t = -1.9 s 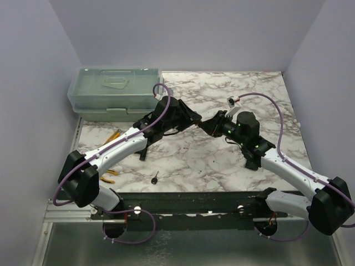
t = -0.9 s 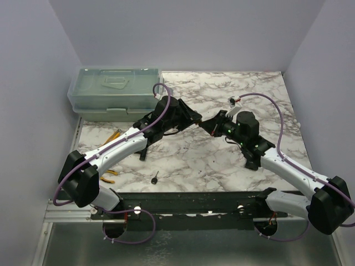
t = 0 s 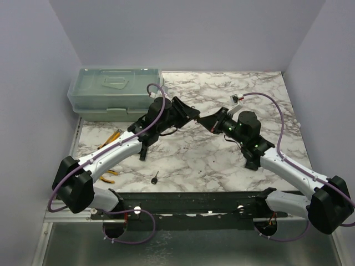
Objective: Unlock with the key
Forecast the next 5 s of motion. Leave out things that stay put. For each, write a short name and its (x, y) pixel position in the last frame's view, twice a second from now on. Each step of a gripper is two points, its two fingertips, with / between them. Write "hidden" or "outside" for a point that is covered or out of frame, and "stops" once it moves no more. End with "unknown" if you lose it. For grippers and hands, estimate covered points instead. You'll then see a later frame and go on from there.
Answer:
small brass padlock: (195, 116) (194, 112) (193, 108) (192, 105) (190, 101) (191, 103) (194, 110) (196, 114) (197, 113) stops
robot's left gripper: (194, 116)/(199, 112) (194, 112)/(198, 108) (193, 109)/(197, 105) (192, 106)/(196, 102) (191, 102)/(194, 99) (190, 103)/(194, 100) (194, 115)/(198, 110) (195, 115)/(199, 110) (196, 115)/(199, 110) (196, 114)/(200, 109) (196, 114)/(201, 107)
robot's right gripper: (199, 119)/(199, 119) (198, 115)/(198, 115) (197, 112)/(197, 112) (196, 109)/(196, 109) (193, 106)/(193, 106) (194, 107)/(195, 107) (195, 117)/(201, 113) (195, 119)/(202, 115) (196, 118)/(203, 115) (195, 114)/(199, 113) (198, 112)/(198, 112)

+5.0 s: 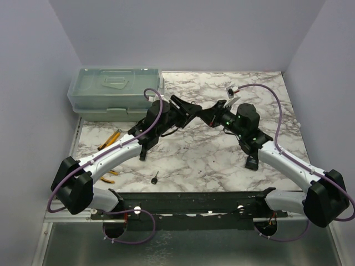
small brass padlock: (197, 111) (199, 113) (198, 117) (196, 122) (195, 126) (194, 127) (192, 130) (193, 130) (193, 130) (191, 133) (190, 133)
robot's left gripper: (196, 114)/(200, 107) (187, 121)/(195, 112) (189, 116)/(194, 113) (191, 118)/(196, 115) (196, 116)/(199, 113) (196, 115)/(201, 112) (200, 110)/(204, 107) (187, 112)/(192, 109) (188, 124)/(192, 125) (190, 129)/(193, 131) (193, 130)/(193, 130)
robot's right gripper: (198, 112)/(198, 112) (200, 115)/(201, 115) (197, 125)/(198, 124) (198, 126)/(198, 126) (196, 130)/(196, 130) (195, 131)/(195, 131) (193, 134)/(193, 134) (195, 134)/(195, 133) (193, 134)/(194, 133) (191, 137)/(191, 137) (190, 137)/(190, 137)

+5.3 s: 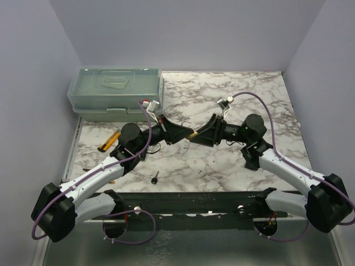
small brass padlock: (190, 133) (193, 132) (205, 126) (213, 122) (215, 121) (213, 123) stops
robot's left gripper: (192, 129)/(193, 129) (193, 128)/(194, 128) (207, 120)/(208, 120) (214, 119)/(215, 119) (214, 119)/(216, 118) (211, 120)/(219, 116) (198, 122)/(212, 117) (191, 137)/(207, 134) (178, 136)/(195, 135) (171, 135)/(189, 134) (170, 136)/(188, 135)
robot's right gripper: (190, 139)/(190, 136) (200, 137)/(207, 133) (216, 136)/(227, 139) (219, 139)/(231, 143) (220, 141)/(232, 145) (221, 141)/(233, 145) (229, 142)/(243, 148) (234, 147)/(251, 156) (243, 147)/(258, 159) (246, 153)/(260, 167) (246, 157)/(257, 169)

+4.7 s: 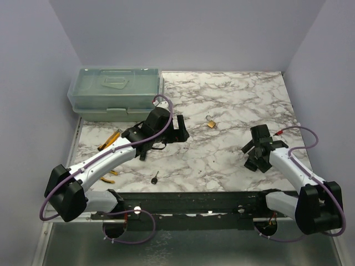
black padlock: (252, 163) (249, 161) (238, 153) (219, 145) (216, 147) (214, 148) (208, 146) (202, 144) stops
robot's left gripper: (170, 136)/(188, 135) (169, 136)/(188, 135) (161, 133)/(180, 133) (142, 133)/(163, 135) (140, 135)/(160, 137) (139, 134)/(160, 136) (142, 135)/(161, 137) (146, 145)/(163, 144) (154, 169)/(169, 169) (154, 176)/(163, 176) (159, 175)/(160, 175)
robot's right gripper: (247, 153)/(259, 167) (248, 158)/(254, 166) (233, 151)/(241, 156) (214, 144)/(224, 147) (212, 140)/(228, 144) (206, 148)/(221, 150) (201, 149)/(212, 149) (195, 143)/(211, 143) (204, 142)/(220, 142) (208, 144)/(224, 146) (208, 146)/(224, 147)

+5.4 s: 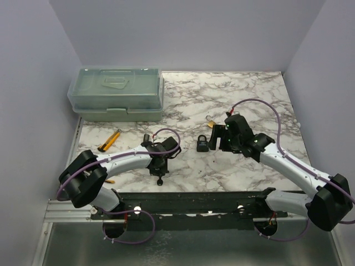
black-headed key: (160, 180) (170, 177) (171, 177) (171, 177) (172, 177) (173, 178) (179, 177) stops
robot's left gripper: (161, 175)/(161, 175) (170, 169)/(170, 169) (166, 169)/(178, 168) (168, 177)/(179, 174) (170, 178)/(176, 176) (171, 178)/(175, 177) (179, 171)/(182, 170) (179, 161)/(187, 159) (176, 178)/(188, 174) (177, 181)/(185, 177) (178, 181)/(183, 178)
robot's right gripper: (208, 145)/(224, 146) (209, 141)/(223, 142) (209, 142)/(223, 143) (209, 143)/(223, 144) (210, 145)/(224, 146) (210, 145)/(224, 146) (210, 150)/(223, 151) (209, 158)/(221, 158) (210, 158)/(223, 160) stops

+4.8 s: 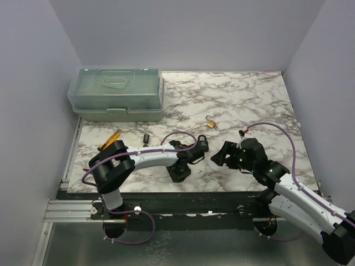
black-headed key: (180, 178) (180, 178) (180, 178) (179, 178) (180, 177) (181, 172) (195, 156) (203, 147) (206, 145) (208, 142) (209, 142)
robot's left gripper: (178, 181)/(184, 178) (177, 181)/(187, 177) (177, 181)/(186, 177) (174, 179)/(182, 176) (177, 178)/(181, 177) (180, 172)/(184, 171) (193, 156)/(197, 153) (199, 146)/(203, 144) (204, 145)/(208, 142) (206, 143)/(210, 140) (206, 142)/(210, 139)
robot's right gripper: (212, 158)/(224, 160) (212, 158)/(224, 160) (212, 159)/(225, 161) (212, 159)/(224, 161) (212, 159)/(224, 161) (213, 157)/(224, 159) (206, 158)/(214, 158) (206, 152)/(213, 151) (205, 146)/(212, 146) (206, 142)/(211, 142) (208, 141)/(208, 141)

